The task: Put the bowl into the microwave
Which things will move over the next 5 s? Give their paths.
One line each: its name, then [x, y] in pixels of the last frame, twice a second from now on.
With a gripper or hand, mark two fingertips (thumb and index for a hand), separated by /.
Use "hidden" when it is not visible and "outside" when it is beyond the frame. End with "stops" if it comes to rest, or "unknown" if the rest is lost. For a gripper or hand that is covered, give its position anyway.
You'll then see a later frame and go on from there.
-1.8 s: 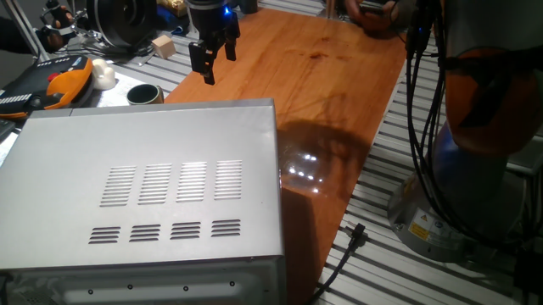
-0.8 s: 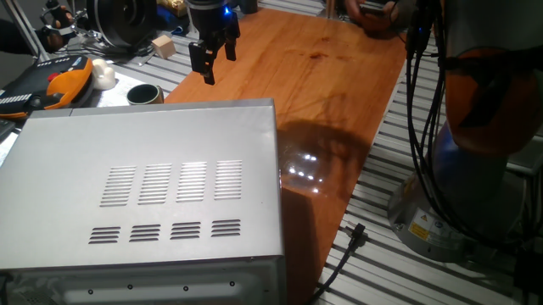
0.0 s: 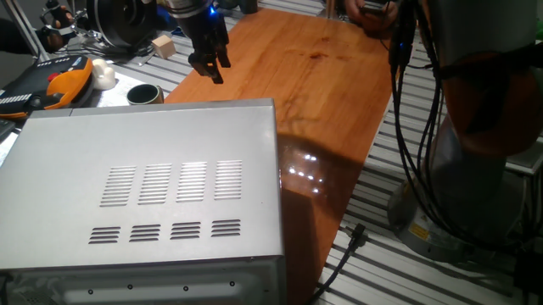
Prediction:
black robot gripper: [218, 82]/[227, 67] [221, 78]/[225, 71] [222, 76]/[225, 73] [221, 77]/[224, 73] [221, 77]/[223, 74] [214, 78]/[216, 75] [197, 83]/[199, 79] [171, 93]/[174, 90] [158, 103]/[162, 100] [156, 107]/[160, 104] [166, 105]/[170, 103]
human hand on the left: [59, 36]/[53, 18] [59, 36]/[54, 18] [57, 31]/[55, 16] [54, 21]/[56, 11] outside outside outside outside outside outside outside

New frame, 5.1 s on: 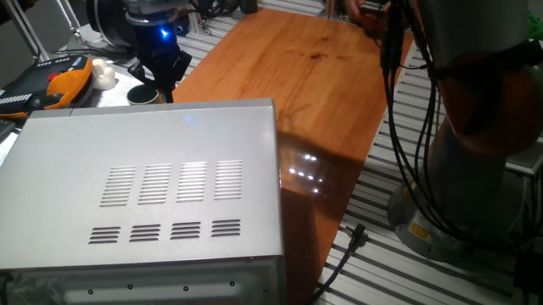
black robot gripper: [168, 105]/[171, 103] [167, 106]/[171, 103] [167, 107]/[171, 105] [160, 106]/[167, 103] [126, 109]/[147, 105] [108, 113]/[132, 112] [99, 117]/[128, 115] [89, 120]/[124, 118] [84, 123]/[121, 120] stops

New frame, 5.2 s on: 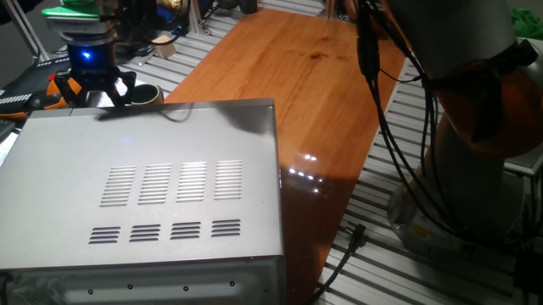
black robot gripper: [83, 125]/[120, 123] [81, 127]/[119, 125] [77, 130]/[116, 127] [78, 130]/[116, 128] [84, 133]/[113, 130] [91, 135]/[109, 133] [92, 135]/[109, 133] [92, 134]/[109, 133] [91, 133]/[108, 131] [86, 133]/[104, 131] [85, 132]/[103, 129]

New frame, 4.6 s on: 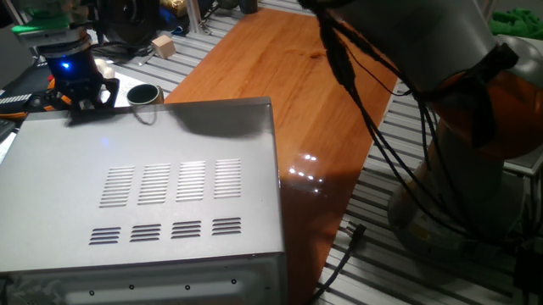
black robot gripper: [85, 133]/[103, 130] [86, 131]/[103, 129] [86, 130]/[104, 127] [86, 129]/[104, 127] [86, 130]/[104, 128] [87, 132]/[104, 130] [87, 130]/[105, 128] [89, 128]/[107, 126] [89, 125]/[107, 123] [90, 122]/[108, 119] [93, 117]/[112, 115]

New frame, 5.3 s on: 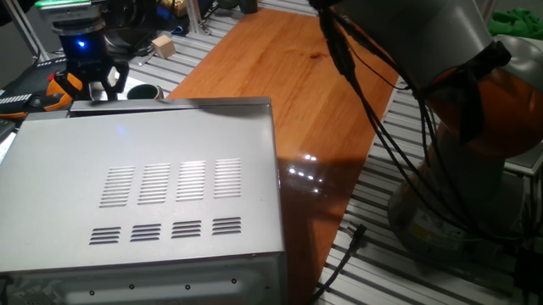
black robot gripper: [94, 114]/[114, 113] [95, 114]/[115, 113] [97, 112]/[116, 110] [98, 111]/[118, 109] [101, 110]/[120, 108] [102, 109]/[121, 107] [103, 109]/[122, 107] [103, 108]/[123, 106] [102, 107]/[122, 104] [102, 91]/[120, 89] [101, 93]/[115, 91]

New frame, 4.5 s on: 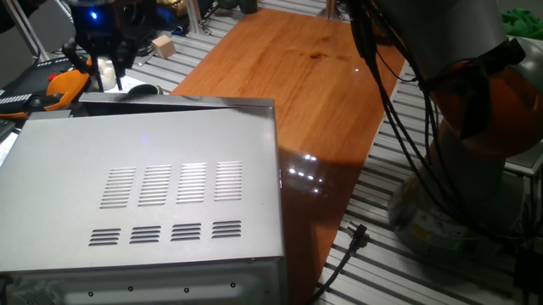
silver microwave door: [185, 125] [185, 125] [185, 125] [185, 125] [185, 125] [187, 121] [191, 117] [195, 114] [201, 110] [209, 105] [214, 102]
black robot gripper: [102, 91]/[120, 89] [101, 93]/[115, 91] [100, 94]/[110, 93] [100, 99]/[108, 98] [101, 104]/[109, 103] [104, 99]/[112, 98] [110, 91]/[118, 90] [117, 86]/[124, 85] [129, 82]/[134, 80] [144, 77]/[149, 75] [154, 74]/[159, 72]

